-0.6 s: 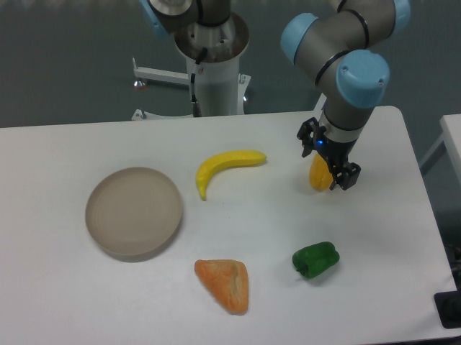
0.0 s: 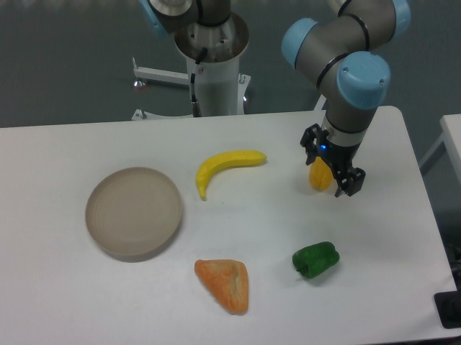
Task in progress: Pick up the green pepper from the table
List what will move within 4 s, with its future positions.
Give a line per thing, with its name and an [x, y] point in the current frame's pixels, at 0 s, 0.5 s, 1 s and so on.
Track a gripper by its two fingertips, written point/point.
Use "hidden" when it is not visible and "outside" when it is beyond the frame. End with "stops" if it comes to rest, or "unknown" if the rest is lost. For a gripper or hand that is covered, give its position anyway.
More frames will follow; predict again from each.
green pepper: [316, 259] [316, 259] [316, 259] [316, 259] [315, 259] [310, 250] [305, 209] [306, 183] [318, 175]
gripper: [337, 192]/[310, 163] [352, 215]/[318, 193] [347, 251]/[311, 228] [344, 265]/[312, 238] [328, 273]/[301, 244] [316, 269]/[300, 251] [300, 212]/[286, 197] [311, 188]/[296, 173] [324, 179]/[311, 166]

